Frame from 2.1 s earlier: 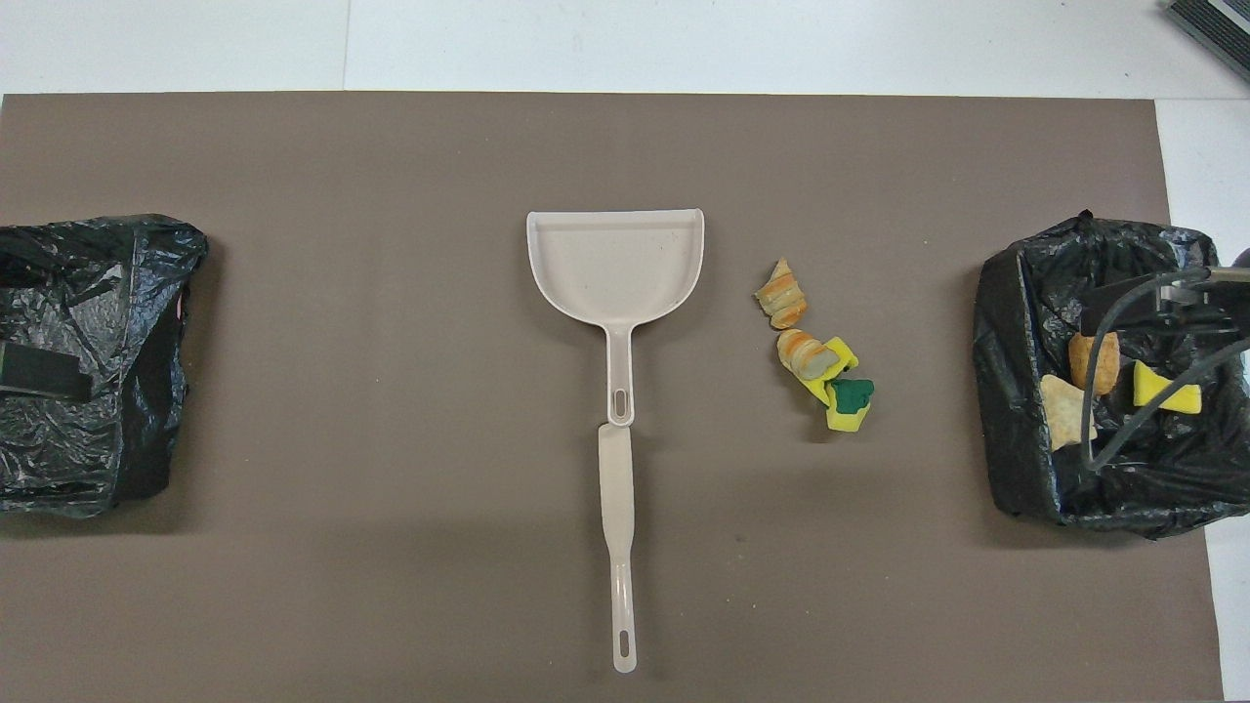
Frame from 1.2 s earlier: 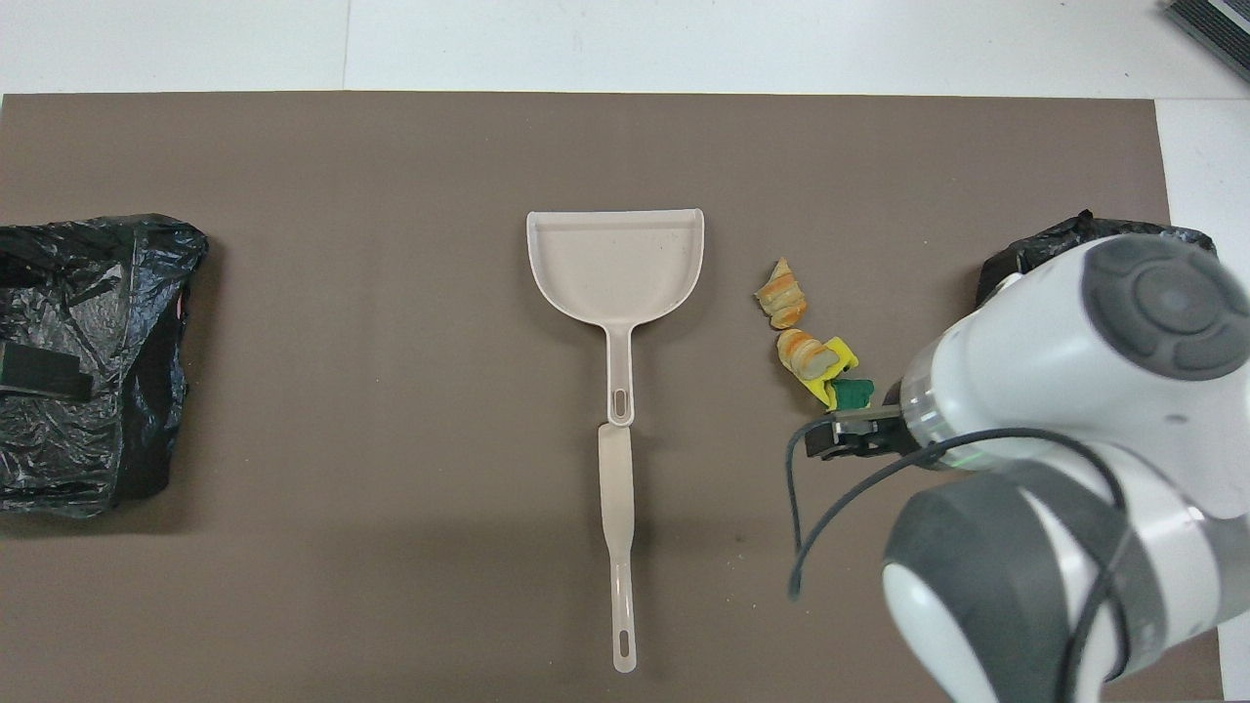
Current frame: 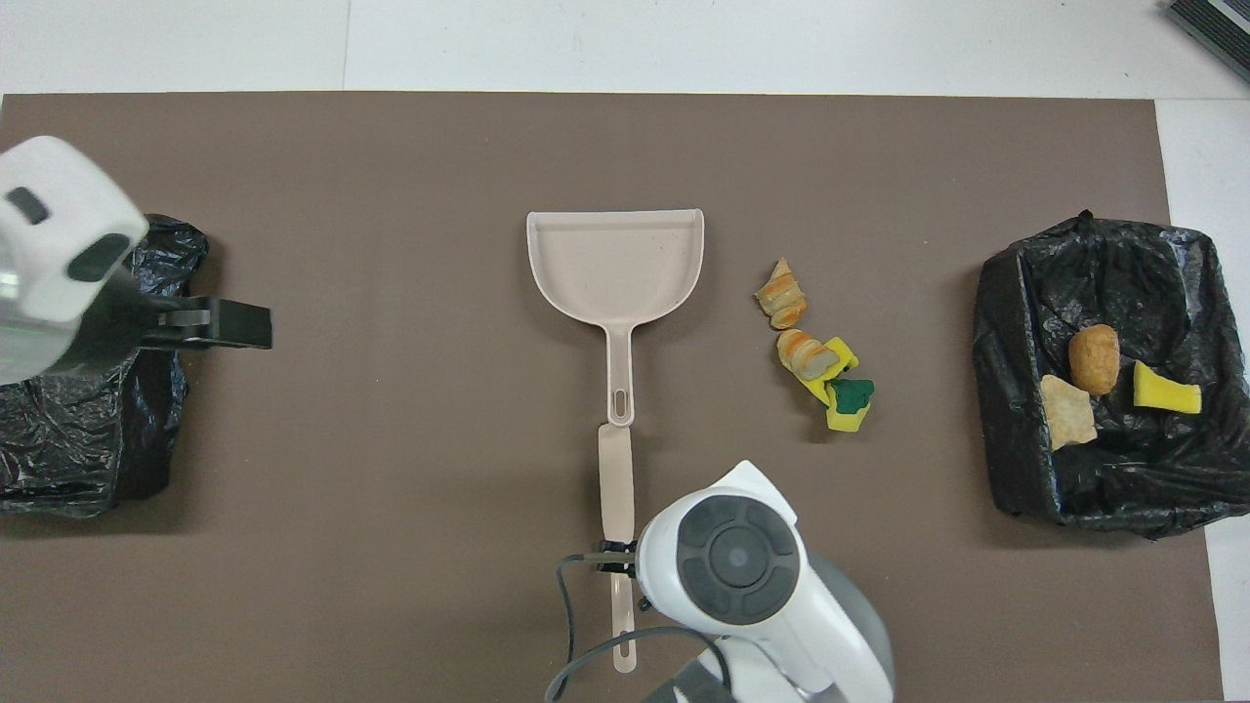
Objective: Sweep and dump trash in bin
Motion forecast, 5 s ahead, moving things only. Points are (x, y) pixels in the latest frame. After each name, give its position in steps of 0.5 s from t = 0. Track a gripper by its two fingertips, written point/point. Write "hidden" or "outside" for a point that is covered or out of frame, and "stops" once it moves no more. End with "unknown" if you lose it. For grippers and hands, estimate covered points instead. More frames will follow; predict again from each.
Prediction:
beige dustpan: (615, 289) (615, 289) (615, 289) (615, 288) (608, 281) (588, 268) (535, 336) (535, 371) (550, 389) (559, 398) (559, 398)
beige hand brush: (619, 545) (619, 545) (637, 545) (794, 490) (905, 443) (939, 430) (857, 426) (814, 418) (733, 440) (654, 458) (671, 435)
striped croissant piece: (805, 353) (805, 353) (805, 353) (805, 353) (805, 353) (805, 353) (789, 355) (749, 334) (671, 352) (596, 359) (568, 357)
yellow sponge piece: (828, 367) (828, 367) (828, 367) (828, 367) (828, 367) (828, 367) (804, 375) (757, 361) (671, 380) (584, 387) (547, 383)
green and yellow sponge piece: (848, 404) (848, 404) (848, 404) (848, 404) (848, 404) (847, 404) (818, 406) (773, 399) (701, 421) (624, 447) (590, 436)
robot's left gripper: (486, 303)/(397, 304) (611, 330)/(534, 327) (644, 361)/(572, 358) (626, 376)/(579, 374) (606, 366)/(582, 365) (485, 363)/(463, 350) (429, 393)/(419, 370) (435, 427)/(430, 402) (453, 443)/(444, 420) stops
robot's right gripper: (646, 581)/(576, 576) (641, 586)/(602, 583) (676, 584)/(655, 581) (801, 533)/(779, 529) (933, 478)/(911, 478) (929, 485)/(909, 486) (860, 462)/(840, 462) (791, 456)/(772, 457) (748, 470)/(729, 474) (663, 503)/(645, 507) (655, 495)/(636, 499)

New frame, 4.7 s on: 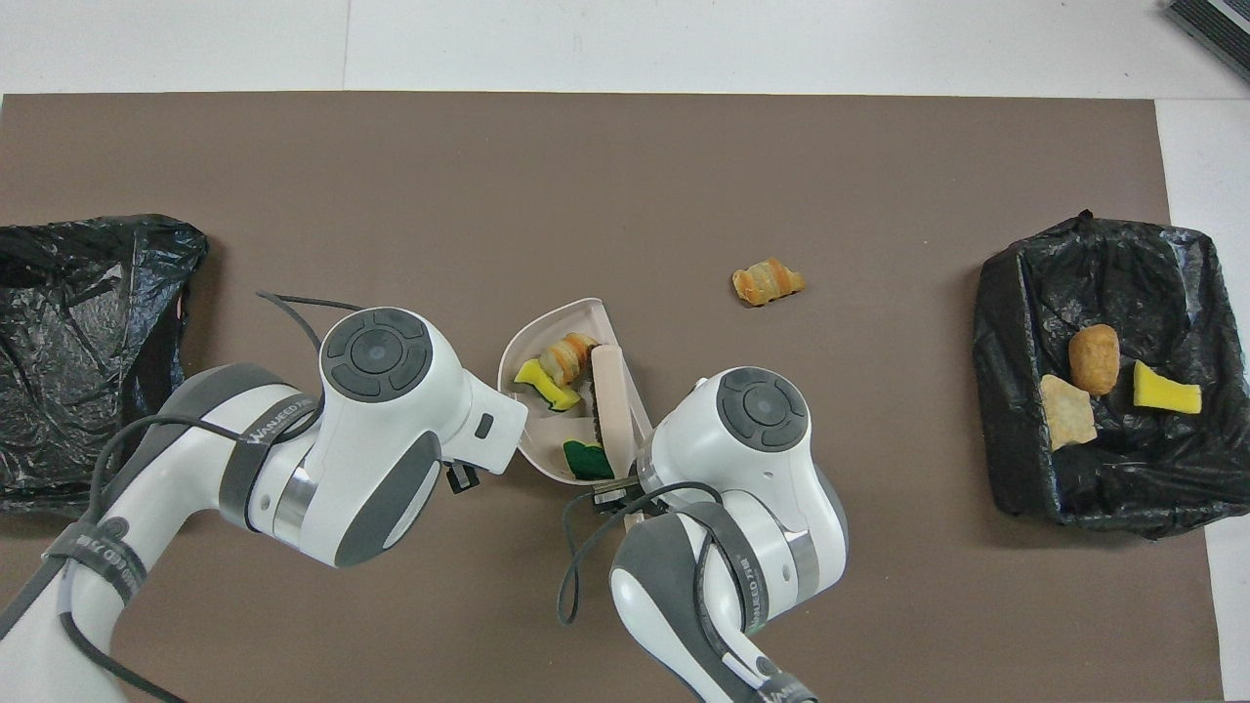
beige dustpan: (559, 398) (559, 398) (559, 398) (554, 393) (549, 387) (547, 385) (542, 381) (462, 345) (275, 304) (87, 324) (0, 381)
beige hand brush: (623, 463) (705, 416) (826, 357) (845, 324) (767, 353) (719, 383) (724, 385) (762, 397) (683, 493) (619, 552) (611, 555)
pointed croissant piece: (766, 281) (766, 281) (766, 281) (753, 284) (695, 313) (624, 354) (587, 369) (508, 332) (332, 294) (130, 316) hidden
striped croissant piece: (566, 357) (568, 357) (568, 357) (562, 351) (555, 342) (550, 340) (540, 335) (454, 298) (270, 261) (66, 283) hidden
yellow sponge piece: (547, 383) (547, 383) (547, 383) (544, 378) (539, 371) (533, 369) (518, 366) (431, 335) (240, 303) (42, 334) hidden
green and yellow sponge piece: (590, 459) (590, 420) (590, 418) (586, 411) (582, 402) (573, 406) (553, 415) (478, 382) (299, 350) (92, 374) hidden
robot's left gripper: (458, 451)/(449, 429) (459, 450)/(450, 428) (459, 450)/(450, 427) (459, 450)/(450, 428) (461, 448)/(448, 428) (461, 448)/(448, 427) (457, 446)/(443, 425) (379, 423)/(361, 404) (181, 402)/(161, 381) outside outside
robot's right gripper: (640, 505)/(622, 508) (721, 460)/(701, 464) (847, 397)/(827, 401) (882, 344)/(863, 350) (782, 383)/(765, 393) (722, 437)/(708, 449) (739, 429)/(725, 439) (803, 435)/(784, 441) (708, 537)/(687, 539) (622, 598)/(602, 599) (648, 585)/(580, 589)

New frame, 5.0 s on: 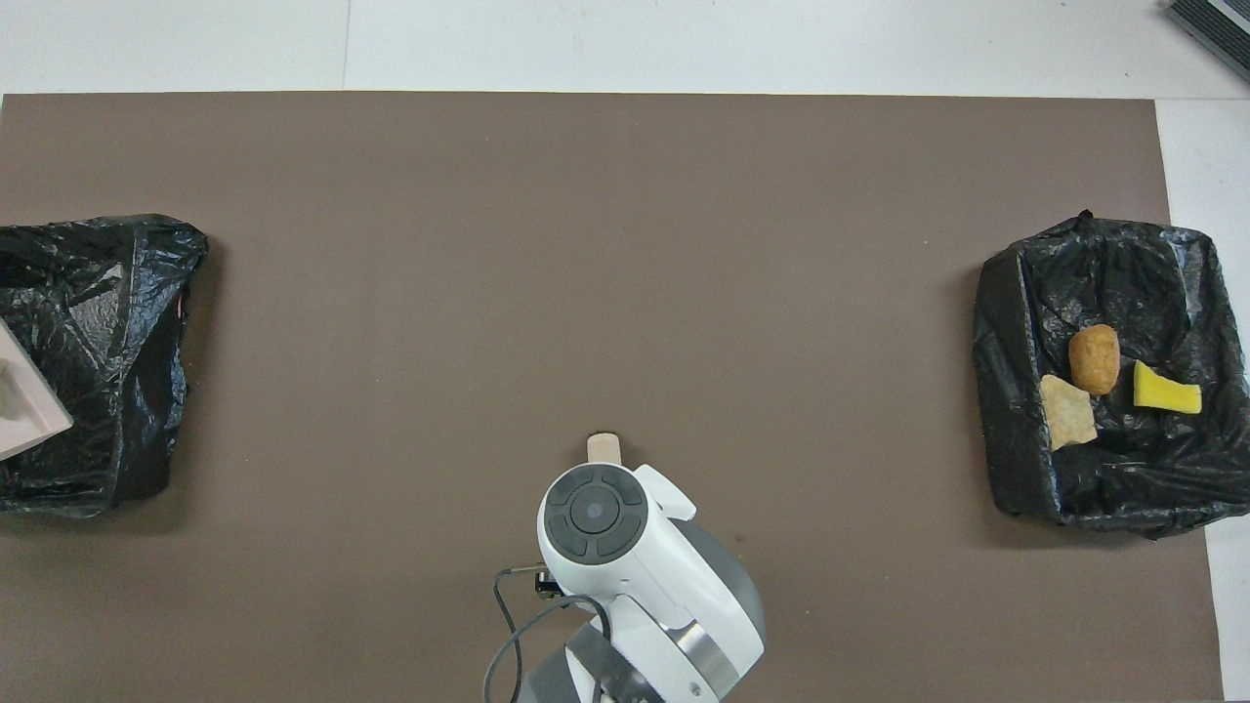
beige dustpan: (0, 381) (0, 381) (0, 391) (0, 387) hidden hidden hidden hidden (26, 325) (148, 293) (346, 273)
pointed croissant piece: hidden (0, 387) (88, 373) (88, 373) (88, 373) (88, 373) (88, 373) (88, 373) (88, 373) (88, 373) hidden
green and yellow sponge piece: hidden hidden (6, 352) (17, 367) (15, 378) (14, 381) (16, 386) (18, 391) hidden (18, 391) hidden
robot's left gripper: outside outside outside outside outside outside outside outside outside (1, 378)/outside (245, 371)/(219, 352)
robot's right gripper: (647, 586)/(580, 589) (736, 487)/(652, 500) (881, 372)/(792, 403) (1044, 313)/(944, 326) (1168, 308)/(1063, 302) (1165, 329)/(1063, 319) (1167, 371)/(1063, 361) stops

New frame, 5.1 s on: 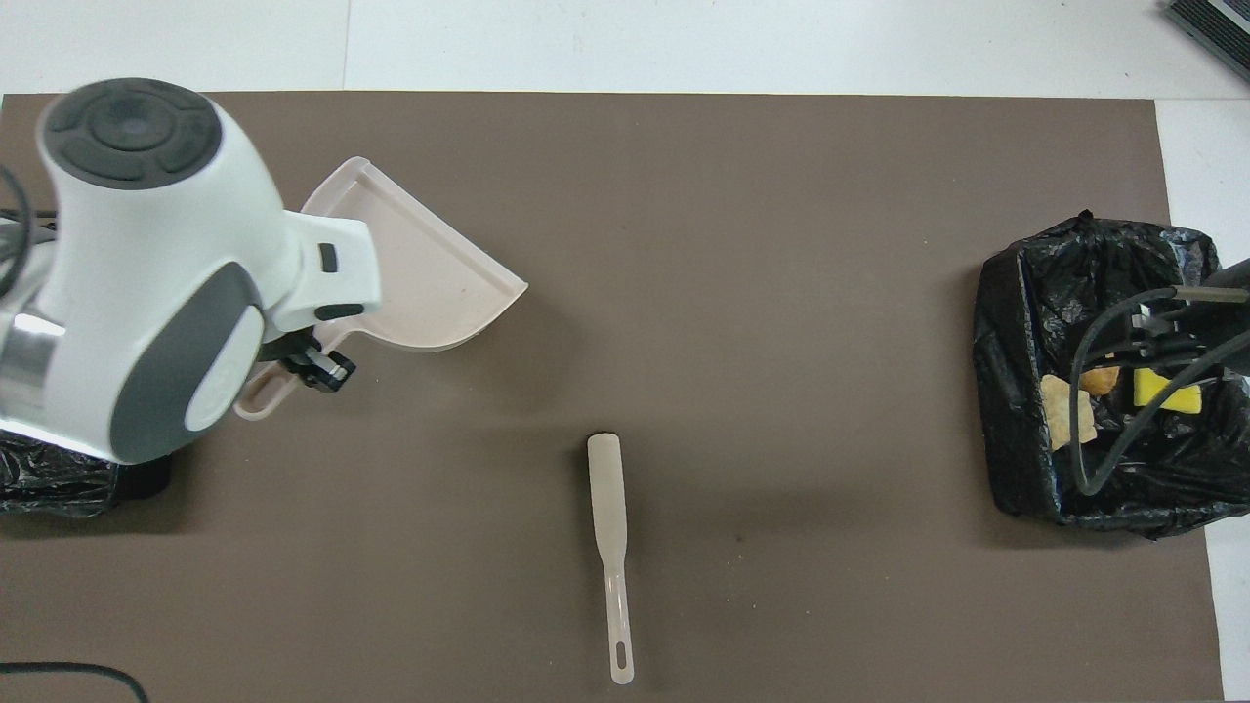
beige dustpan: (394, 271) (518, 260) (569, 248) (602, 266) (630, 281) stops
robot's left gripper: (315, 373)/(288, 356) (494, 356)/(468, 351) (560, 346)/(535, 344) (616, 376)/(592, 372) (625, 379)/(601, 376) (618, 374)/(562, 372) (492, 337)/(410, 346) (337, 342)/(247, 345) (182, 350)/(86, 347) (105, 372)/outside (81, 379)/outside
robot's right gripper: (1169, 375)/(1065, 366) (1169, 375)/(1065, 366) (1169, 375)/(1065, 366) (1169, 375)/(1065, 366) (1169, 375)/(1065, 366) (1169, 375)/(1065, 366) (1169, 375)/(1065, 366) (1178, 376)/(1074, 365) (1171, 332)/(1068, 322) stops

